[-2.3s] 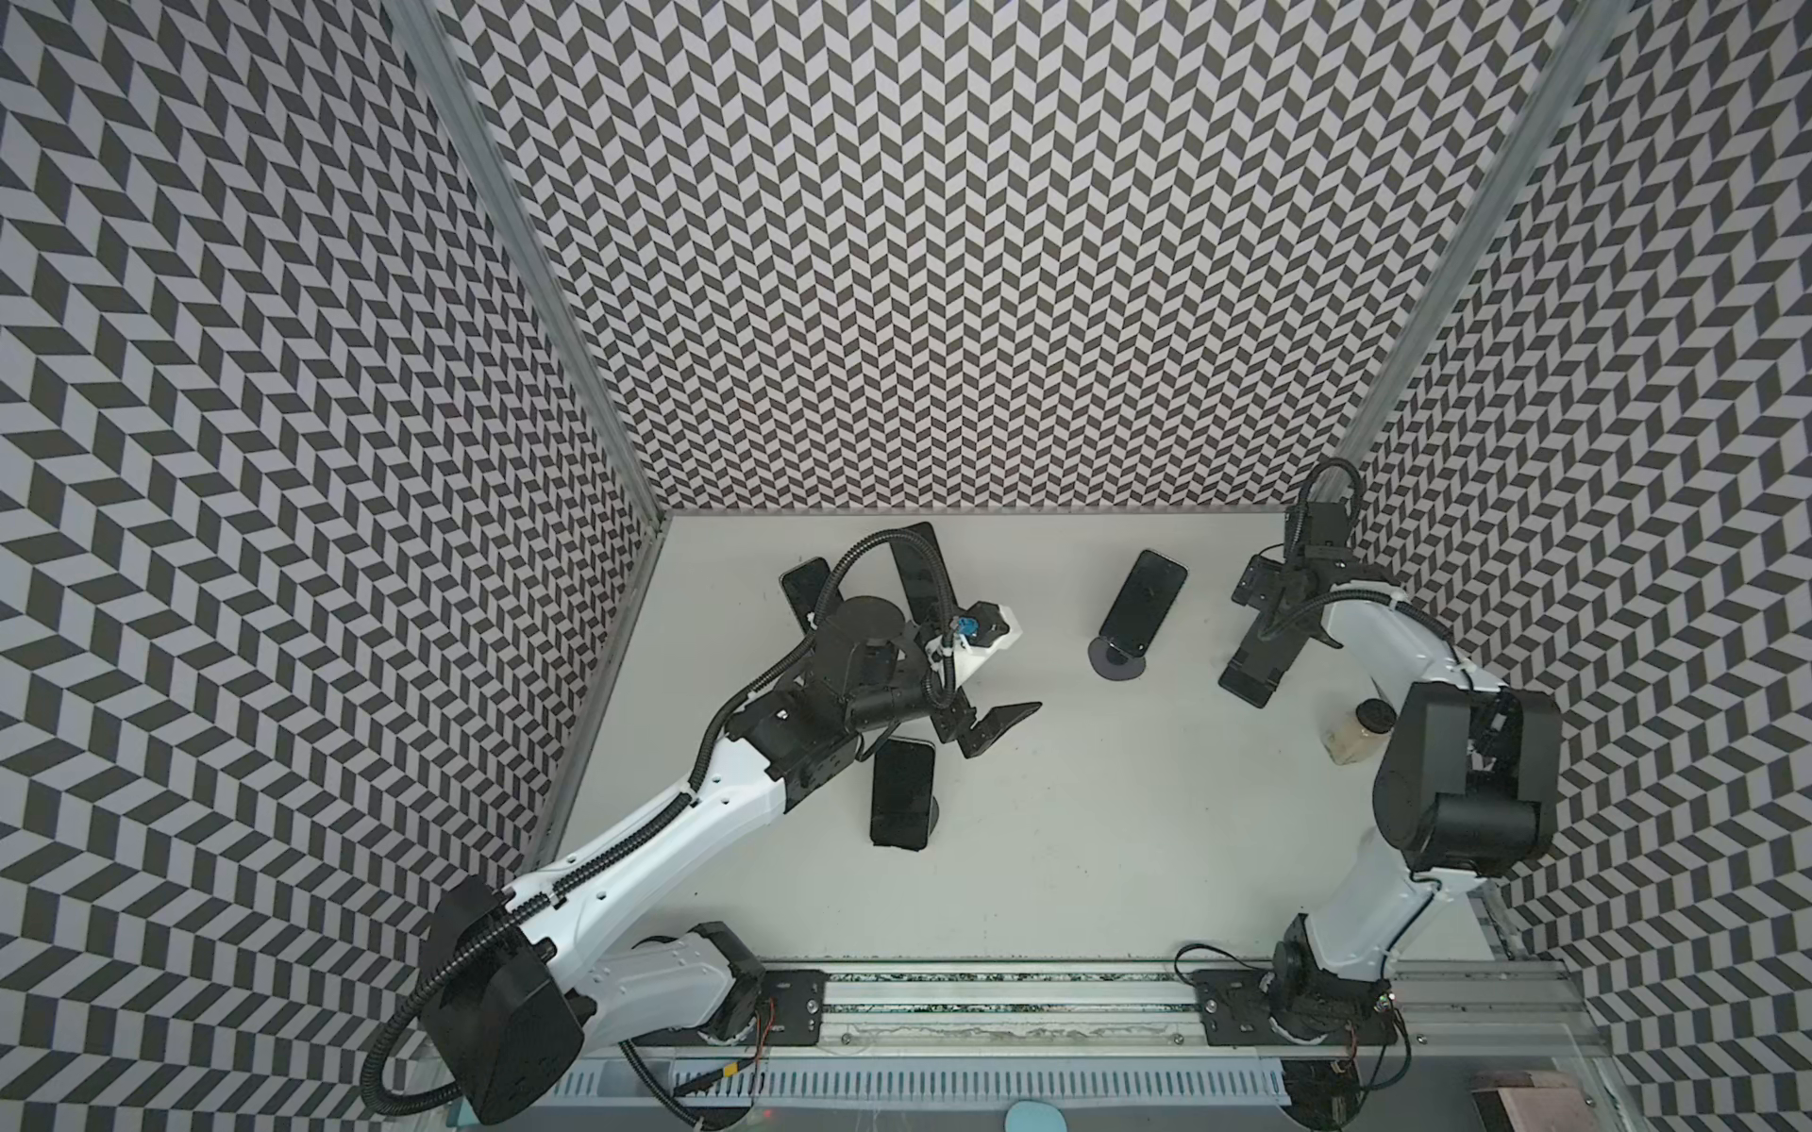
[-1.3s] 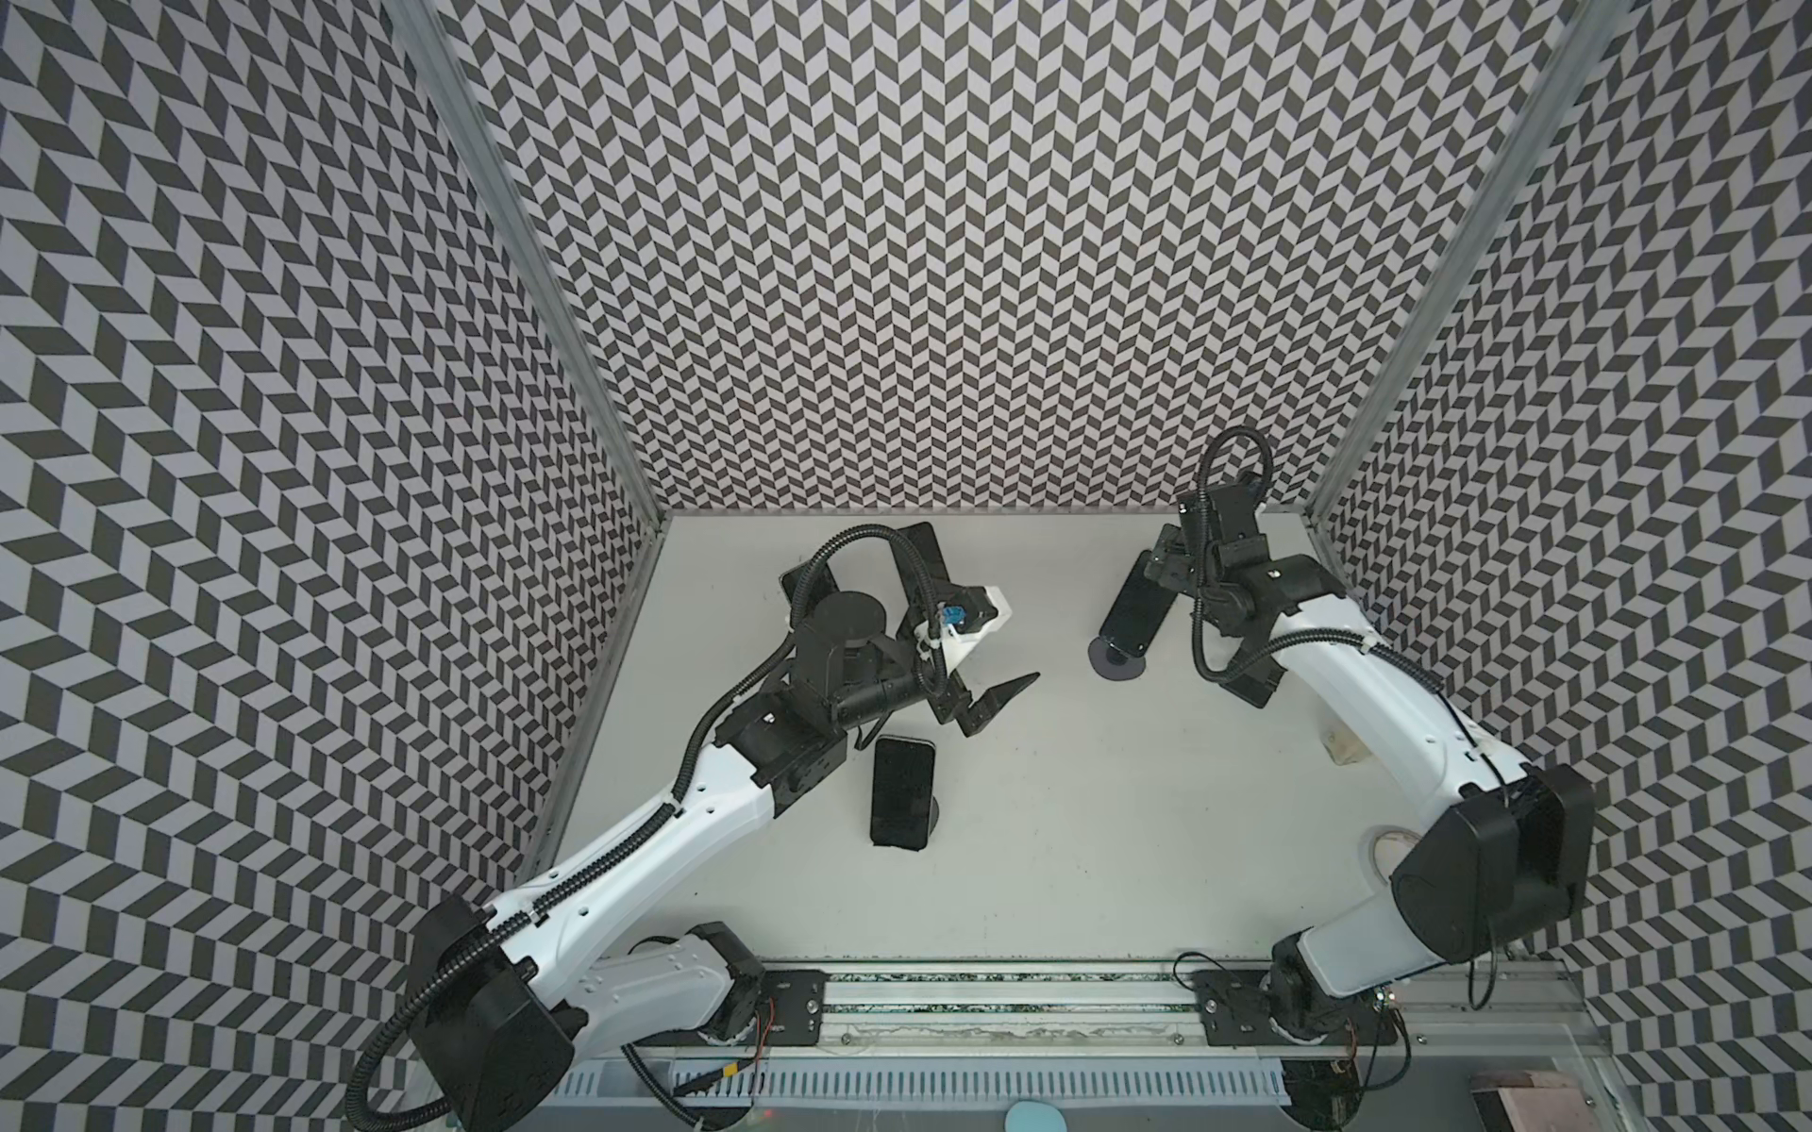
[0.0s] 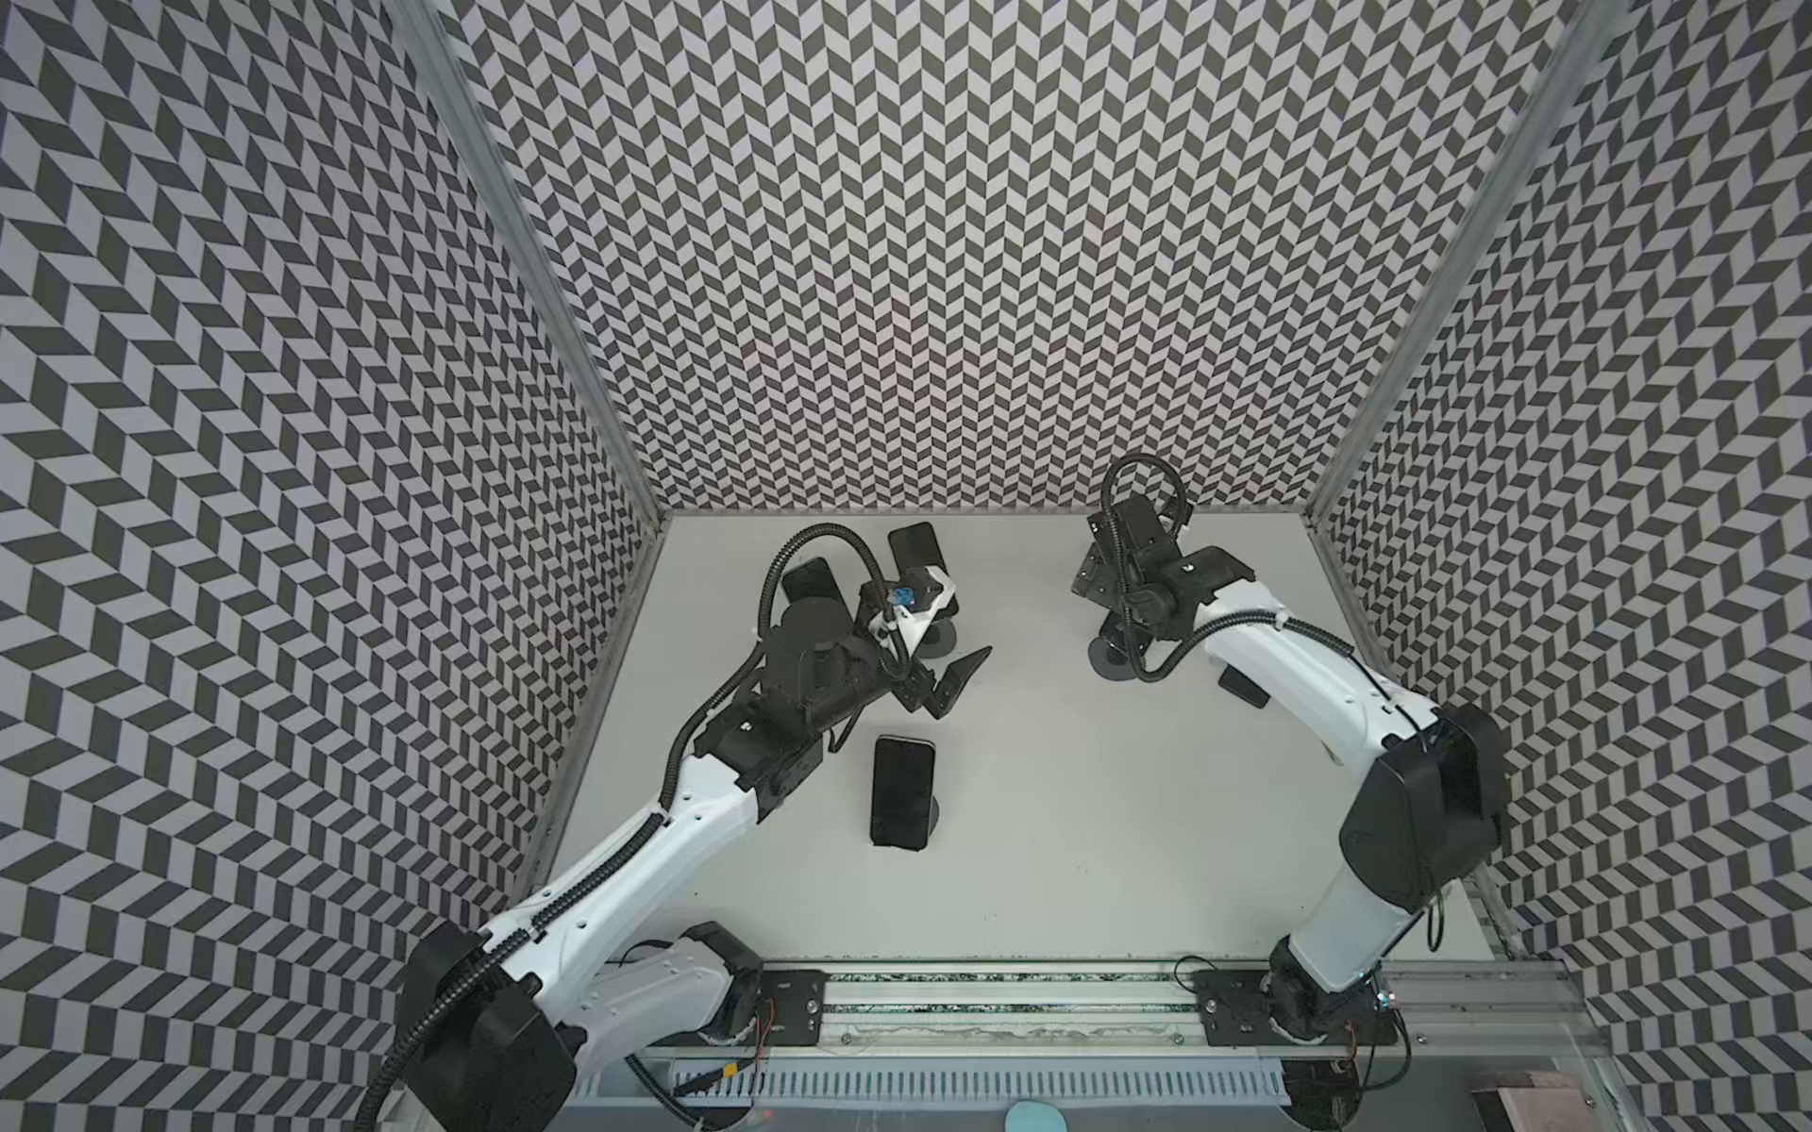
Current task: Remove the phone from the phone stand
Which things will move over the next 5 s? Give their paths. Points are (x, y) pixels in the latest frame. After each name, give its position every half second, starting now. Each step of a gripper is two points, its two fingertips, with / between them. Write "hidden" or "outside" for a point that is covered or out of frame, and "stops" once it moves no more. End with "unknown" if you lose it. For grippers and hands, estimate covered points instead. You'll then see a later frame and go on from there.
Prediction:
left gripper: (991, 648)/(963, 637) (980, 651)/(951, 640) (987, 658)/(956, 647) (994, 671)/(963, 659) (999, 682)/(968, 671) (1003, 682)/(972, 671) stops
right gripper: (1076, 591)/(1124, 614) (1067, 586)/(1118, 611) (1070, 583)/(1125, 610) (1079, 574)/(1138, 606) (1093, 574)/(1164, 617) (1096, 574)/(1176, 620) stops

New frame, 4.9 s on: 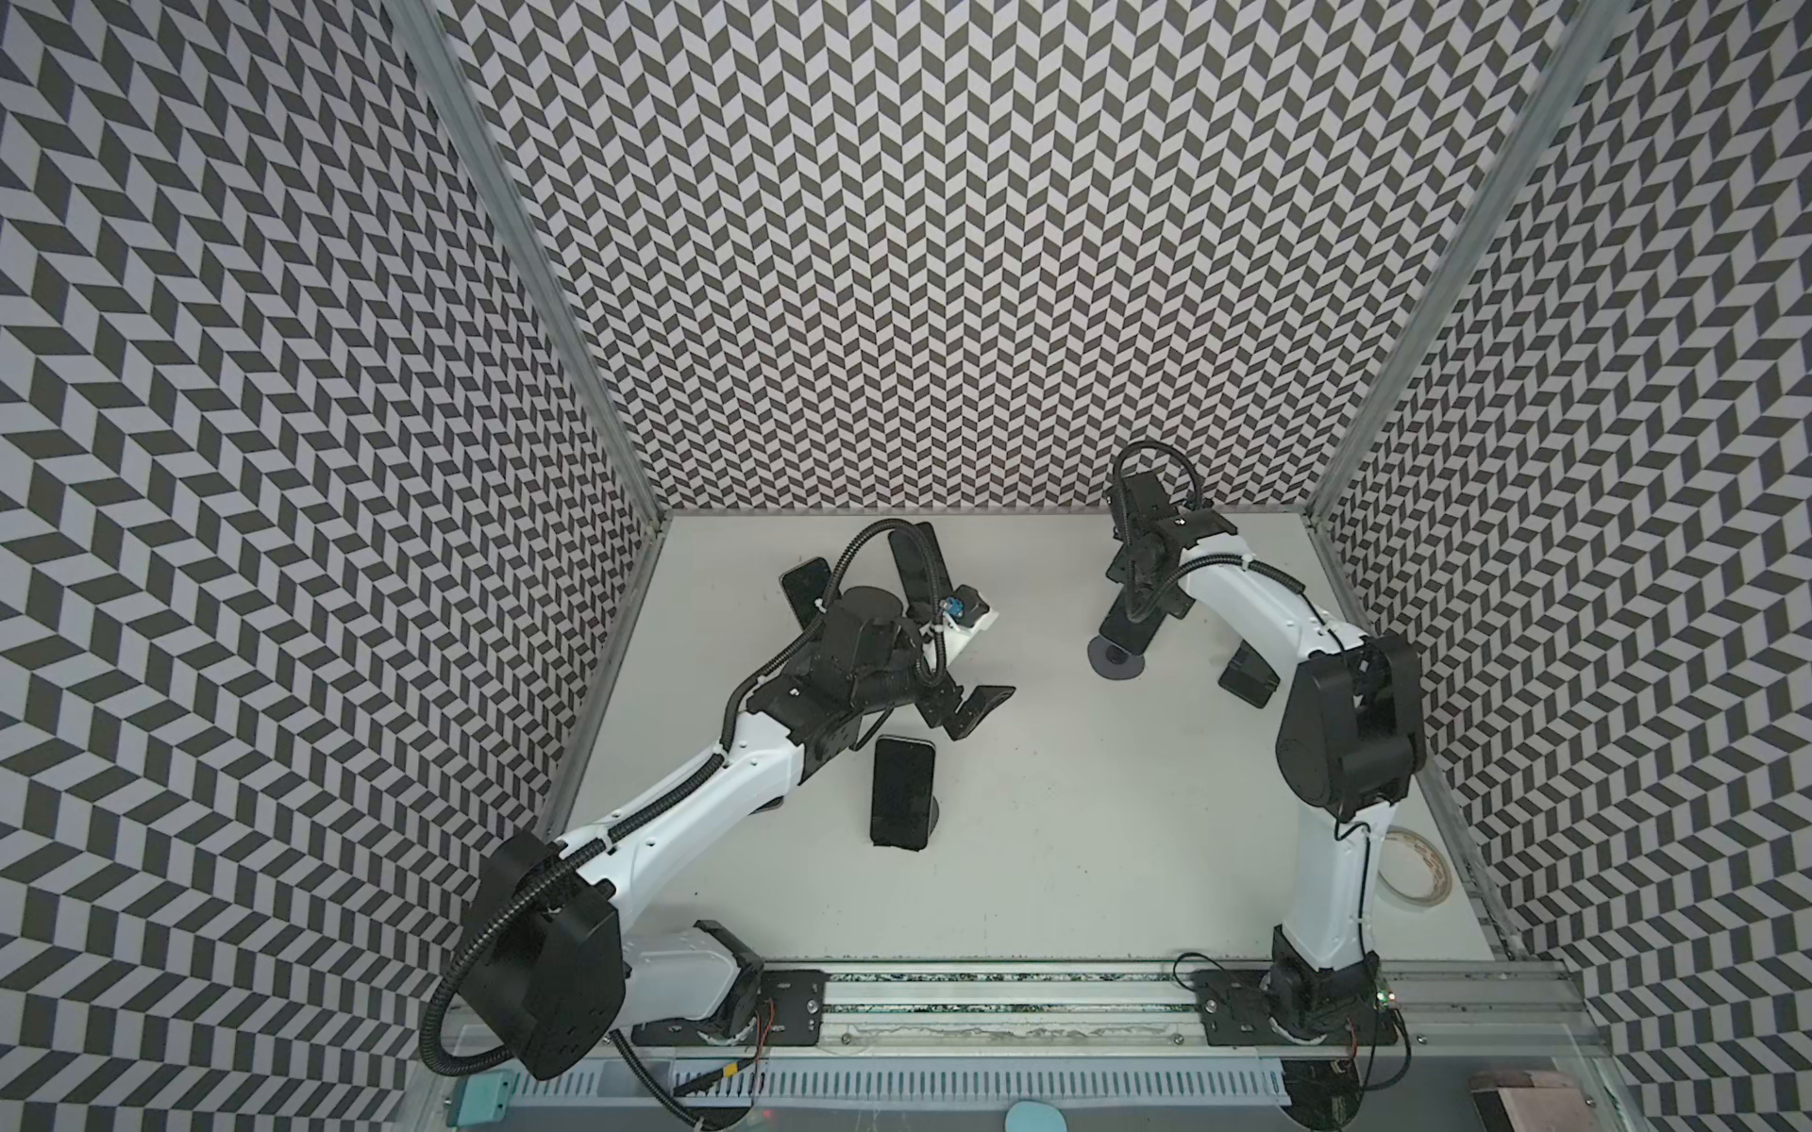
black smartphone: (1141, 603) (1141, 603) (1142, 600) (1145, 588) (1145, 580) (1147, 586) (1151, 616) (1148, 667) (1135, 710) (1110, 738) (1076, 761)
right gripper: (1110, 577)/(1181, 617) (1112, 579)/(1179, 615) (1114, 579)/(1178, 610) (1117, 568)/(1181, 597) (1117, 562)/(1182, 589) (1120, 569)/(1184, 593) (1127, 596)/(1188, 618) (1124, 646)/(1185, 665) (1109, 690)/(1170, 704) (1085, 717)/(1144, 728) (1048, 736)/(1109, 746)

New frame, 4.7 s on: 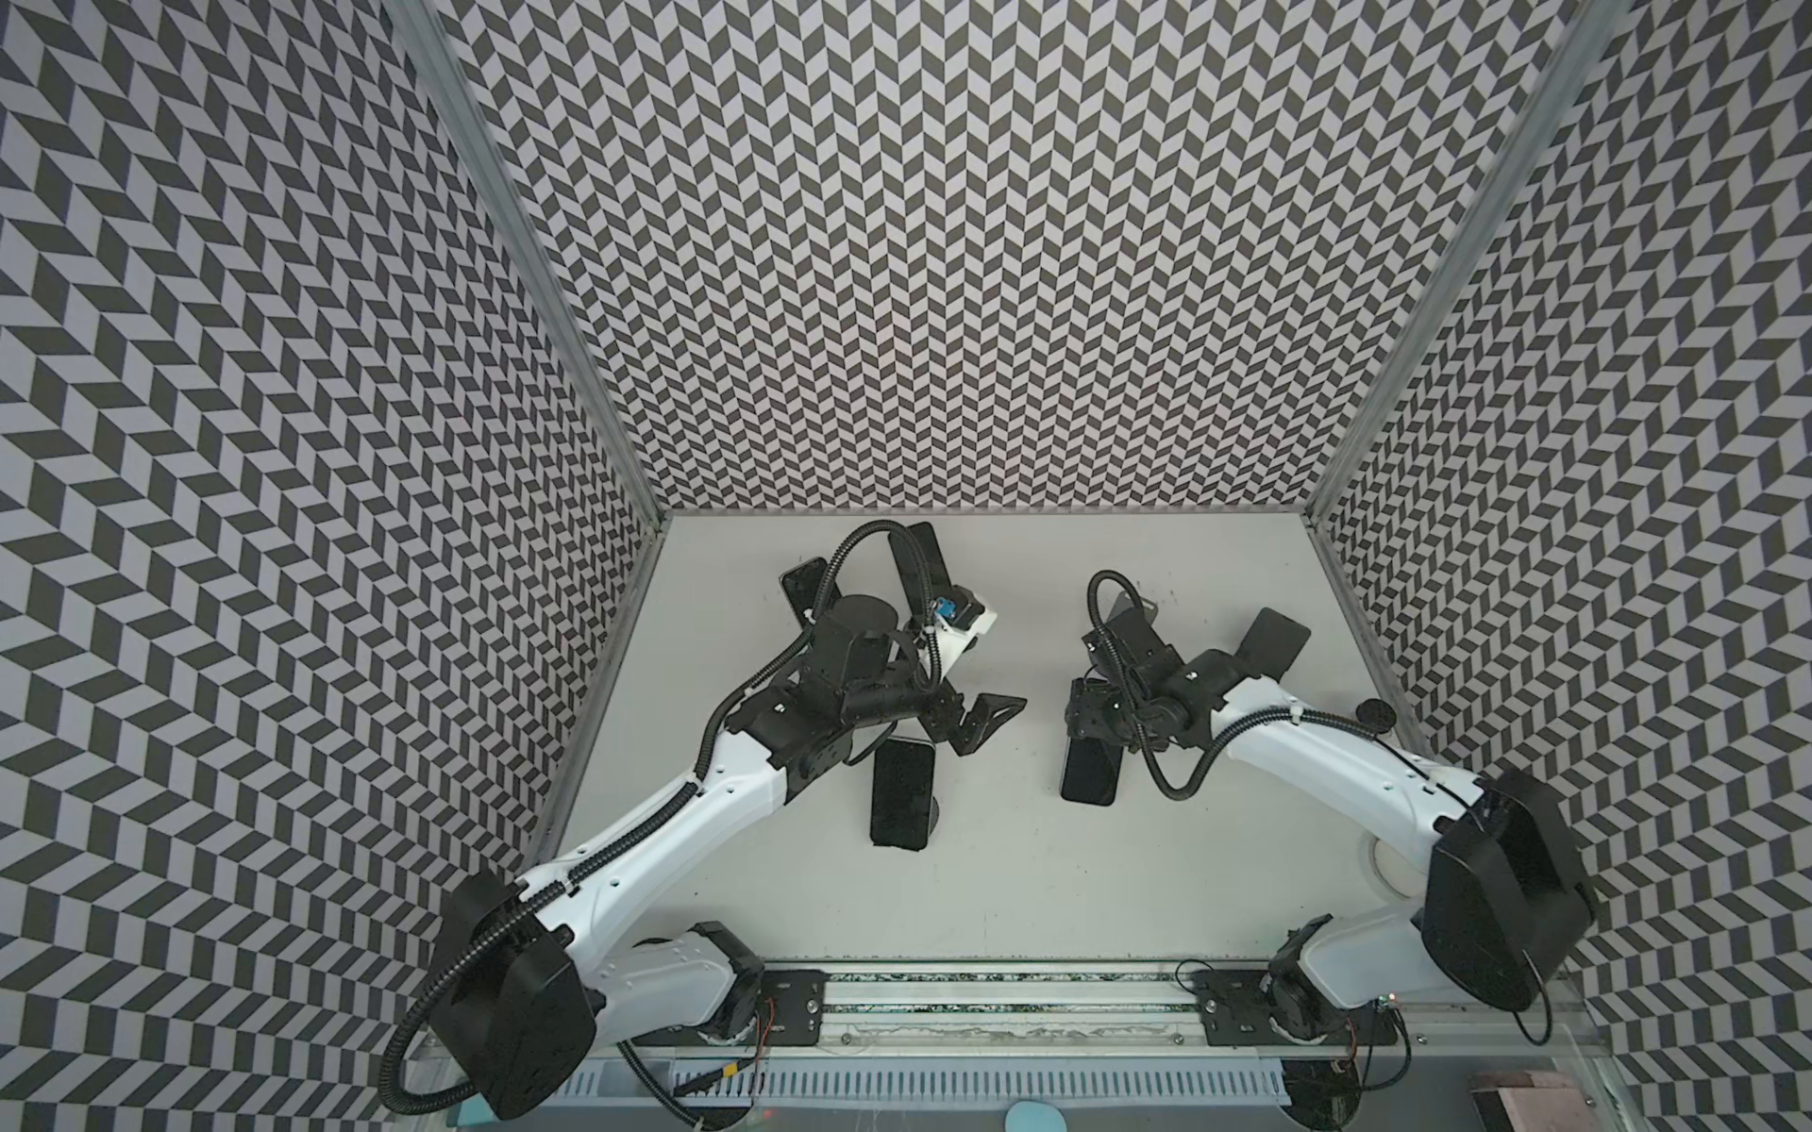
black smartphone: (1096, 750) (1059, 770) (1043, 776) (1035, 774) (1033, 777) stops
left gripper: (1028, 699)/(991, 688) (999, 702)/(963, 693) (971, 698)/(936, 690) (955, 696)/(918, 688) (939, 699)/(903, 694) (931, 697)/(894, 695) (922, 696)/(885, 696) stops
right gripper: (1070, 727)/(1130, 739) (1028, 744)/(1090, 753) (1014, 749)/(1077, 753) (1003, 748)/(1069, 750) (998, 751)/(1067, 750) (995, 753)/(1067, 751) (992, 755)/(1067, 753) stops

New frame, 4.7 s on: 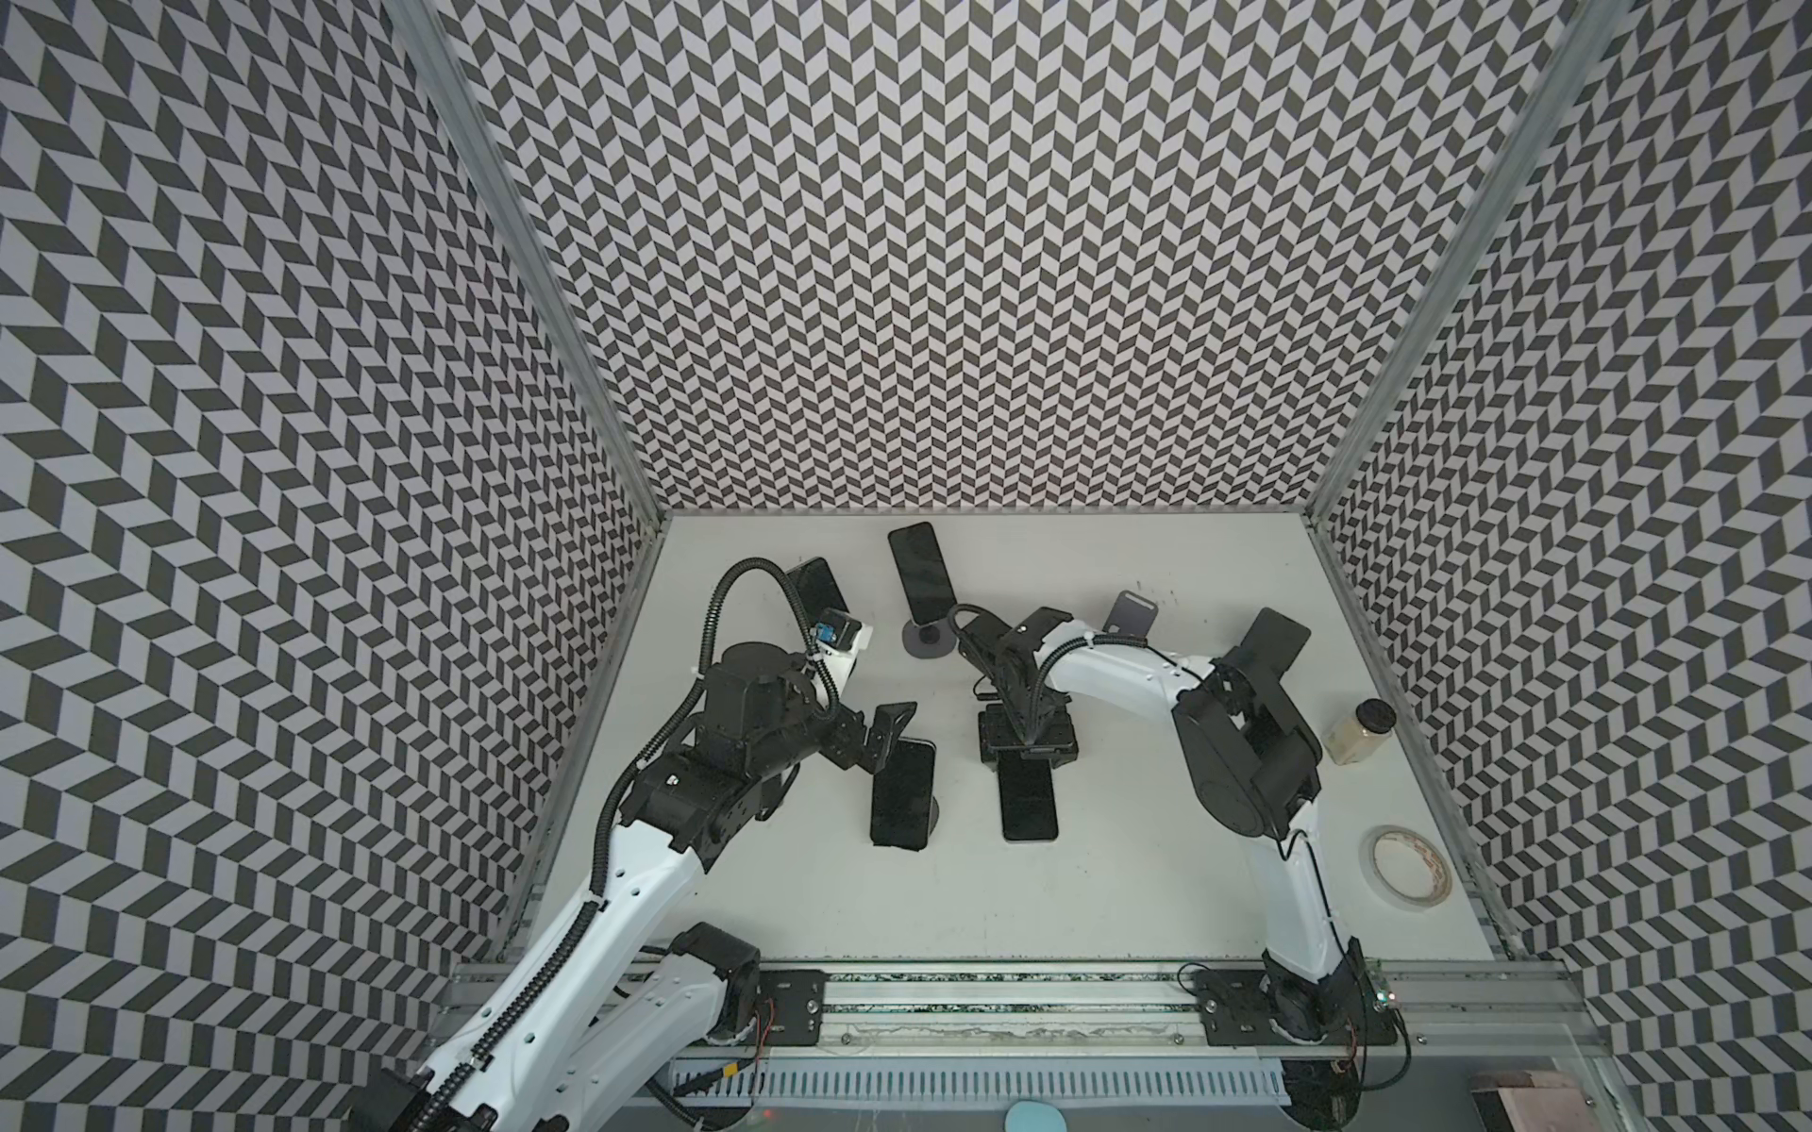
left gripper: (915, 705)/(880, 705) (913, 693)/(878, 695) (912, 681)/(876, 686) (914, 665)/(877, 669) (922, 640)/(883, 637) (926, 606)/(888, 596) (933, 580)/(894, 567) (909, 558)/(872, 554) (871, 559)/(835, 556) (858, 586)/(824, 563) (898, 631)/(861, 625)
right gripper: (982, 758)/(1076, 756) (977, 754)/(1074, 750) (972, 750)/(1072, 745) (973, 739)/(1056, 726) (987, 716)/(1012, 679) (988, 697)/(982, 647) (970, 662)/(963, 611) (949, 623)/(942, 576) (934, 610)/(924, 572) (929, 617)/(917, 583) (937, 627)/(928, 600)

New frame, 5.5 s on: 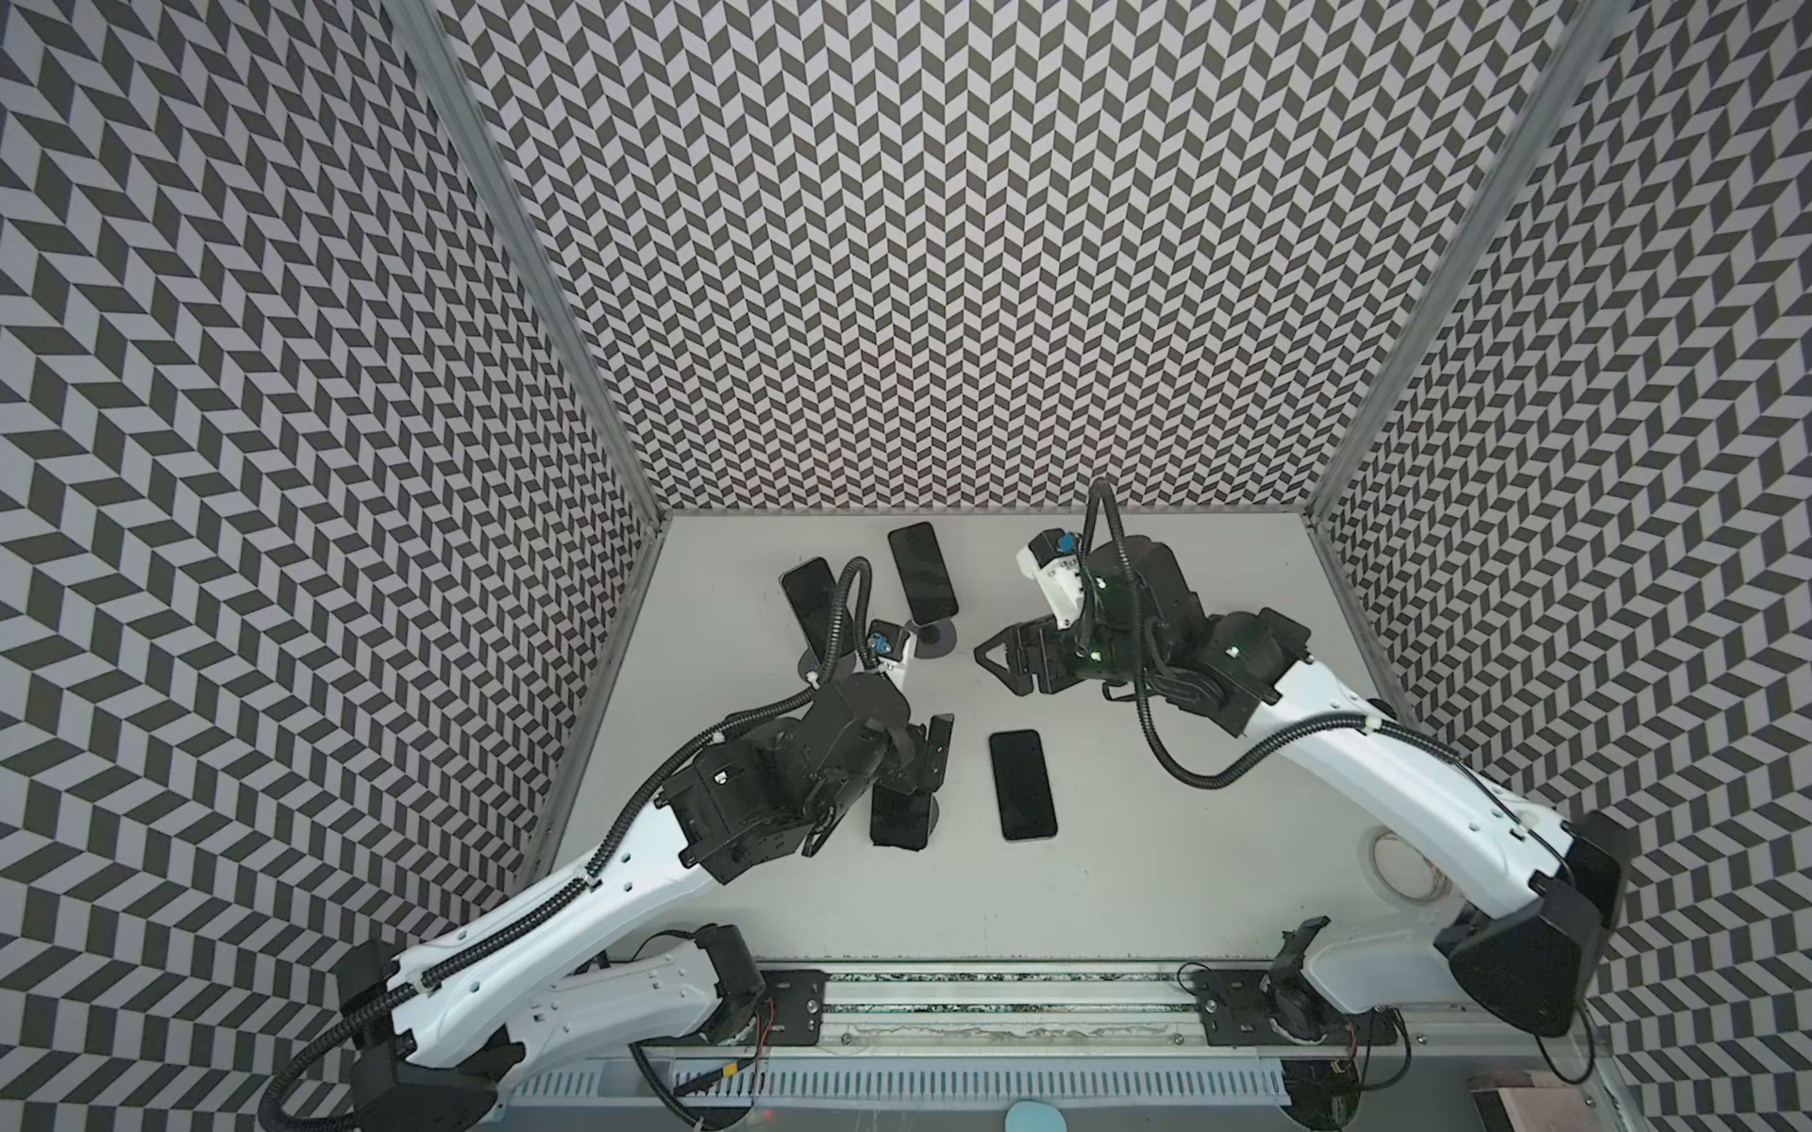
left gripper: (948, 716)/(906, 710) (963, 767)/(912, 761) (946, 790)/(889, 781) (949, 791)/(891, 783) (950, 794)/(890, 785) (947, 797)/(885, 788) (943, 788)/(878, 782) (941, 777)/(872, 773) stops
right gripper: (974, 654)/(1014, 688) (991, 696)/(1036, 733) (988, 699)/(1036, 739) (985, 704)/(1033, 742) (984, 711)/(1032, 747) stops

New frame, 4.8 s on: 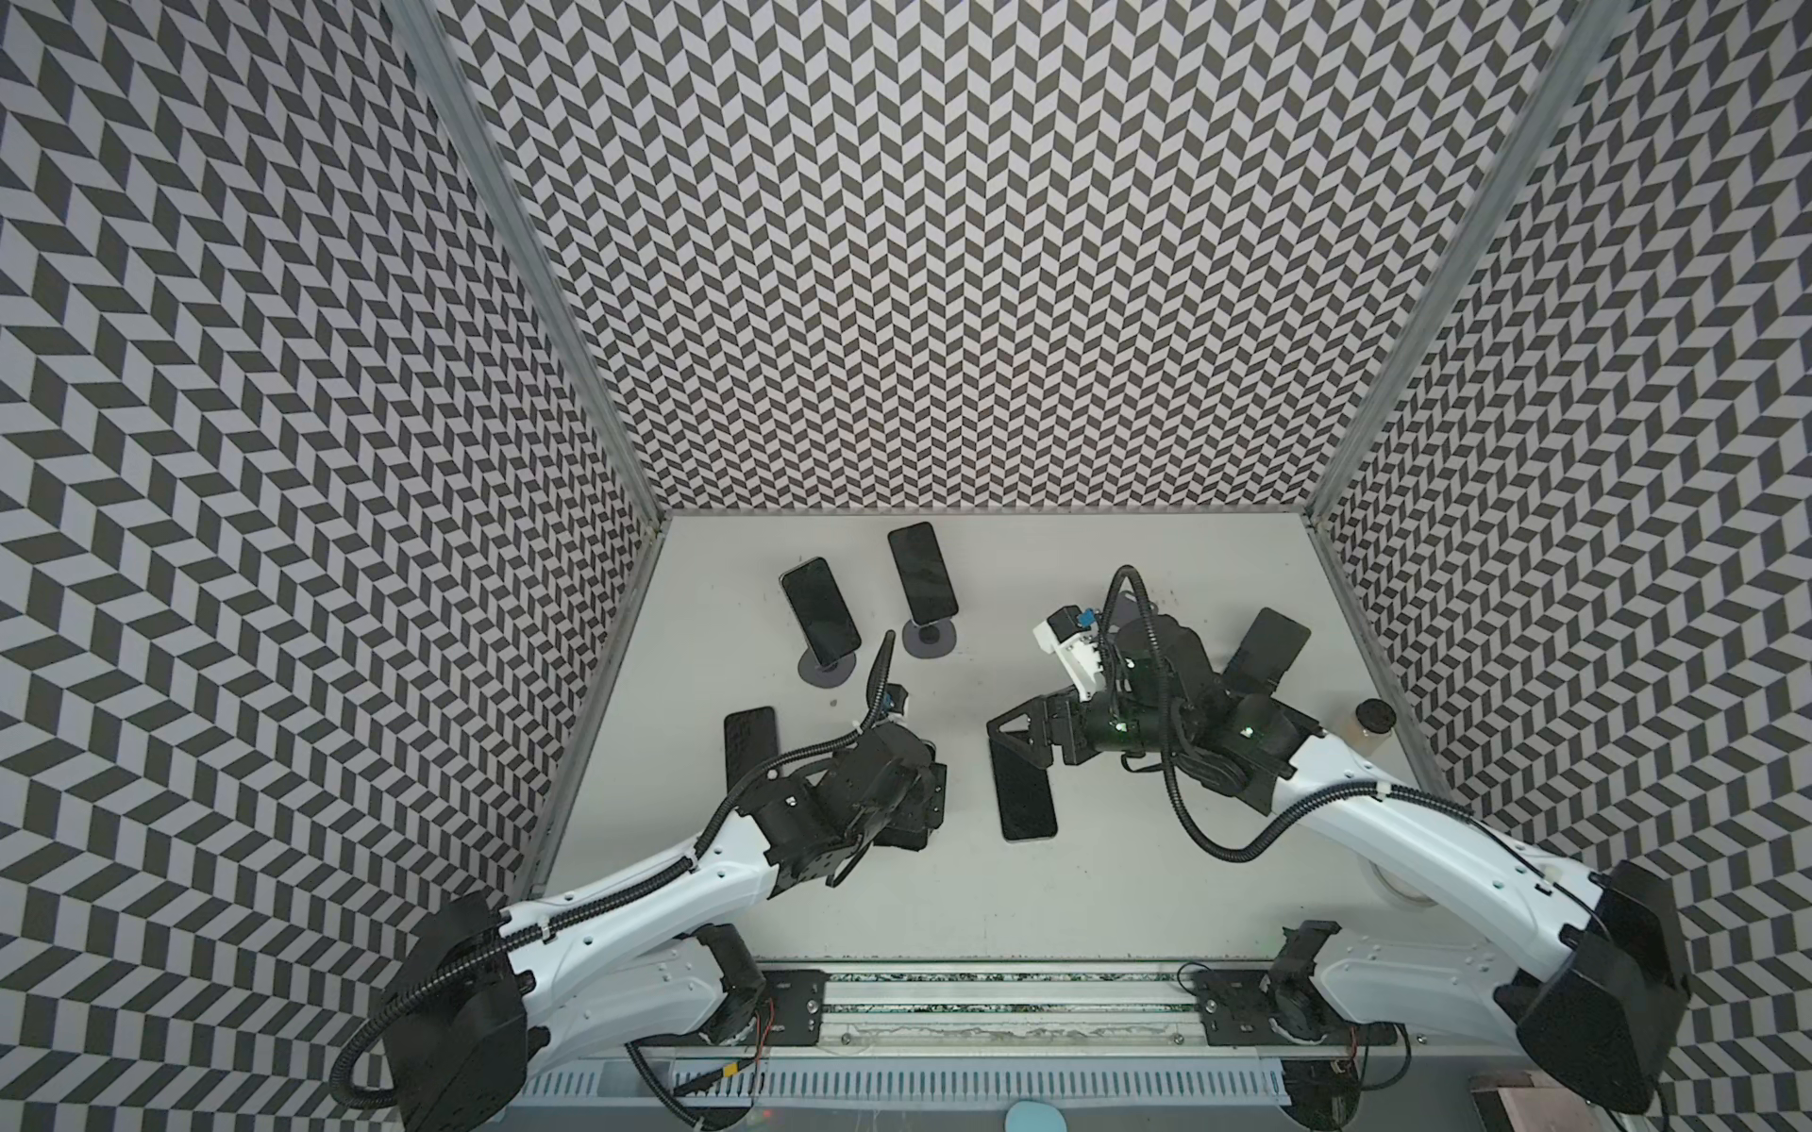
black smartphone: (903, 792) (903, 792) (903, 792) (903, 792) (903, 792) (902, 792) (901, 790) (902, 778) (903, 767) (900, 744) (892, 736)
left gripper: (943, 767)/(866, 767) (940, 767)/(869, 767) (939, 768)/(871, 768) (937, 770)/(872, 770) (934, 773)/(872, 773) (934, 772)/(871, 772) (932, 767)/(869, 767) (935, 754)/(871, 756) (937, 741)/(872, 744) (937, 719)/(869, 722) (926, 713)/(861, 716)

